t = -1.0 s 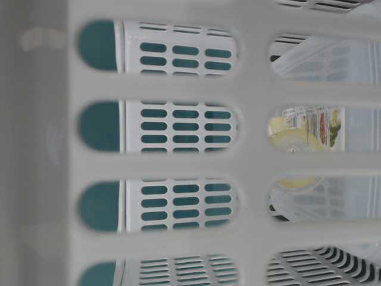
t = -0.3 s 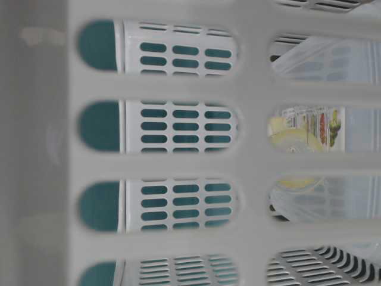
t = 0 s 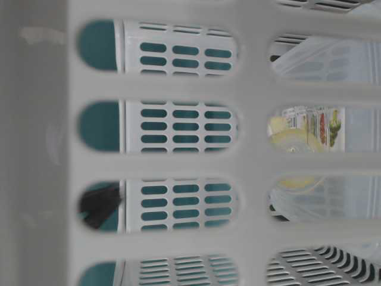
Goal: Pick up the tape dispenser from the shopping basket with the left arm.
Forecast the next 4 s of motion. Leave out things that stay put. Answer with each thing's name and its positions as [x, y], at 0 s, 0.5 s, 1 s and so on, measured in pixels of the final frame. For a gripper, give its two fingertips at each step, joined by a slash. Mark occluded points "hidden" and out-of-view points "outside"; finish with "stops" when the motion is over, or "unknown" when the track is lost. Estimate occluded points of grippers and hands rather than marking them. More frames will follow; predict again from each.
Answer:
clear tape dispenser with yellowish tape: [299, 145] [299, 145] [299, 145] [273, 142] [160, 131] [127, 130] [128, 131] [129, 132] [132, 134]
black robot gripper: [121, 186]/[123, 197] [179, 146]/[177, 160] [252, 143]/[249, 177] [274, 155]/[280, 168] [169, 145]/[167, 156] [136, 145]/[135, 155] [136, 146]/[135, 156] [137, 147]/[136, 157] [141, 149]/[139, 159]

